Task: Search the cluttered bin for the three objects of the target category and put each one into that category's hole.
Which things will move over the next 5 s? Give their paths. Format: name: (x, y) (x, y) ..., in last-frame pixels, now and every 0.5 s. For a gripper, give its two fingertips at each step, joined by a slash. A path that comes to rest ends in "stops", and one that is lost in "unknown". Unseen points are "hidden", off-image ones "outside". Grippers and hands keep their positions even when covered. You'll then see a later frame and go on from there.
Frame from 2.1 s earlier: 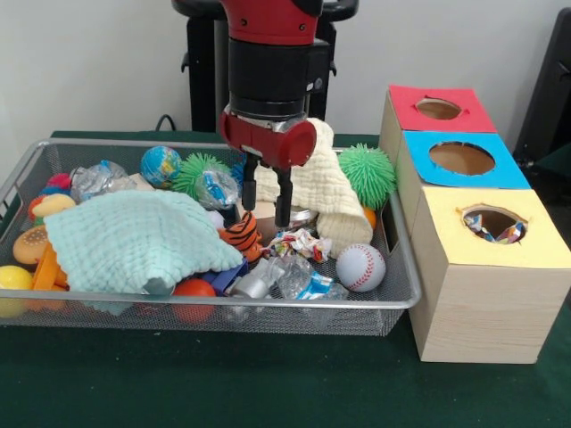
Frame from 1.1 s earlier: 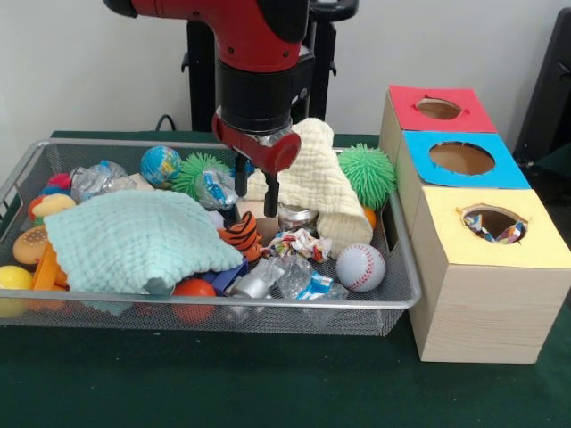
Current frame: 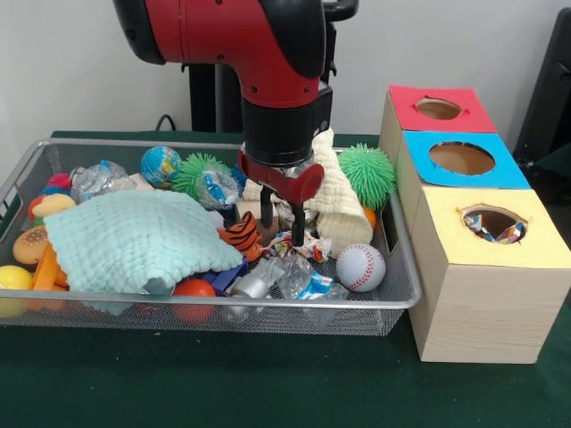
crumpled colorful paper: (300, 245) (302, 246) (303, 249) (305, 250) (327, 224) (377, 202) (458, 200) (526, 219) (519, 219) (510, 216) (509, 216)
white baseball: (360, 267) (360, 267) (360, 267) (360, 267) (362, 275) stops
gripper: (287, 240)/(264, 227) (309, 258)/(286, 246) (308, 266)/(290, 255) (303, 261)/(296, 257) (321, 235)/(314, 231) (354, 204)/(346, 199) (444, 212)/(434, 208) (514, 232)/(503, 228) (518, 239)/(483, 226) (519, 240)/(482, 224) (514, 238)/(477, 221)

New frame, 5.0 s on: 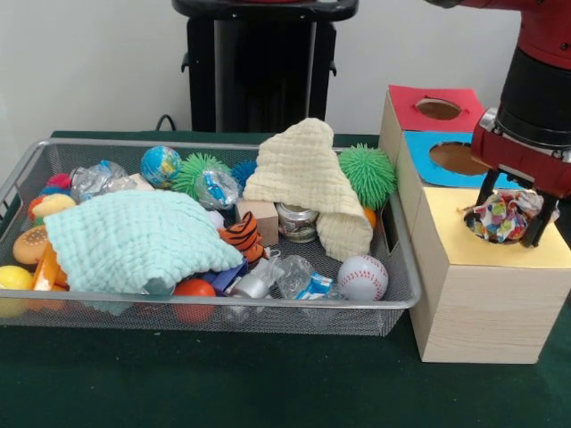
crumpled colorful paper: (509, 216) (494, 211) (491, 212) (495, 213) (504, 219) stops
gripper: (514, 238)/(477, 221) (492, 234)/(456, 216) (487, 234)/(452, 216) (492, 232)/(456, 214) (524, 205)/(484, 189) (531, 186)/(504, 176) (490, 178)/(490, 178) (466, 185)/(466, 185) (451, 191)/(451, 191) (453, 188)/(453, 188) (468, 185)/(468, 185)

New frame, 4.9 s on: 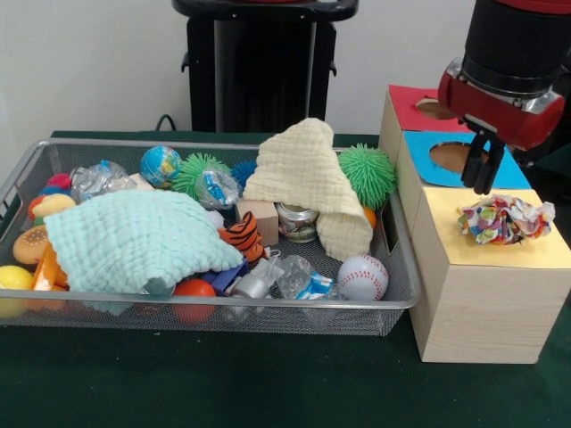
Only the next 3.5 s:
crumpled colorful paper: (504, 219) (504, 220) (500, 224) (491, 230) hidden hidden hidden (492, 246)
gripper: (468, 185)/(468, 185) (486, 189)/(486, 189) (486, 208)/(486, 208) (469, 227)/(469, 227) (463, 255)/(463, 255) (465, 271)/(465, 271) (465, 257)/(465, 257) (468, 184)/(468, 184)

